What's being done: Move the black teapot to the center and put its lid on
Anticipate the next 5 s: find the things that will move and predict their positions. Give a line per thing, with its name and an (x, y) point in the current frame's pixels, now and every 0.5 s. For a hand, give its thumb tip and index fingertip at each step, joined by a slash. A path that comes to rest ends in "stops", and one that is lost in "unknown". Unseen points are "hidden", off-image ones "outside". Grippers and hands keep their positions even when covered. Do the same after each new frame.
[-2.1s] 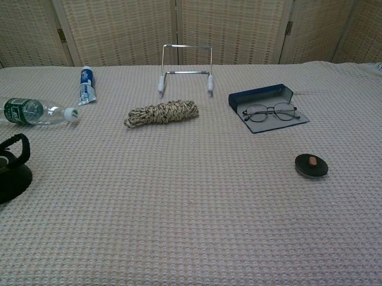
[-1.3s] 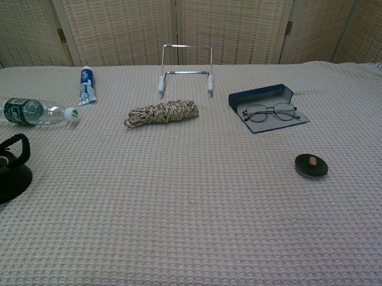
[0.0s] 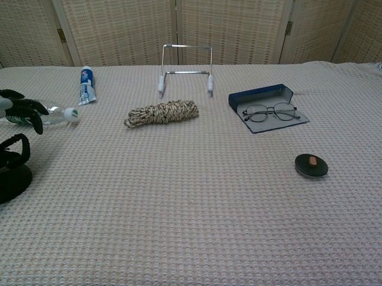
black teapot: (7, 172) (5, 172) (10, 167) (19, 159) (38, 143) (117, 136) (139, 135) (163, 137) (180, 140) (179, 139) (175, 140)
left robot hand: (20, 157)/(40, 133) (19, 156)/(28, 148) (14, 144)/(21, 137) (9, 129)/(10, 119) (26, 109)/(21, 100) (99, 97)/(90, 88) (143, 101)/(134, 90) (166, 105)/(156, 94) (172, 110)/(167, 93) (172, 113)/(190, 65) (161, 119)/(176, 68)

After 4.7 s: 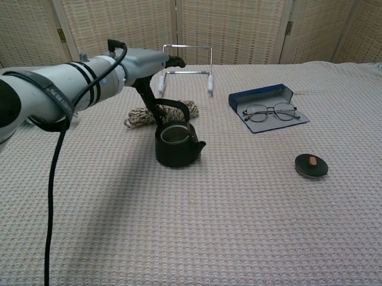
black teapot: (177, 138) (173, 141) (171, 144) stops
black lid with brown knob: (312, 166) (312, 166) (312, 166) (312, 166) (312, 166) (312, 166) (312, 166) (312, 166) (312, 166) (307, 159) (290, 145)
left robot hand: (165, 114)/(181, 66) (158, 124)/(171, 70) (134, 140)/(159, 83) (68, 103)/(79, 57) outside outside outside outside outside outside outside
right robot hand: outside outside outside outside outside (381, 143)/(355, 103) (355, 173)/(324, 132) (326, 182)/(293, 148) (325, 182)/(295, 154) (317, 174)/(291, 148) (298, 158)/(274, 135)

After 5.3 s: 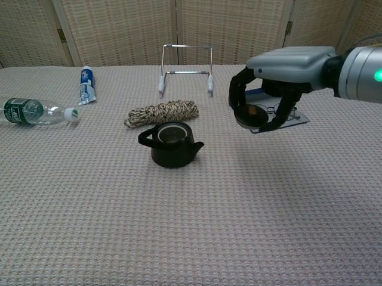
black lid with brown knob: (251, 117) (192, 115) (169, 125) (171, 129) (173, 131) (173, 132) (174, 133) (178, 135) stops
right robot hand: (260, 129)/(234, 108) (199, 126)/(177, 107) (177, 135)/(154, 116) (181, 135)/(157, 115) (187, 137)/(161, 114) (191, 142)/(163, 119) (193, 145)/(164, 122) (195, 151)/(164, 127) (200, 154)/(168, 129) (211, 152)/(180, 126) (238, 114)/(207, 86)

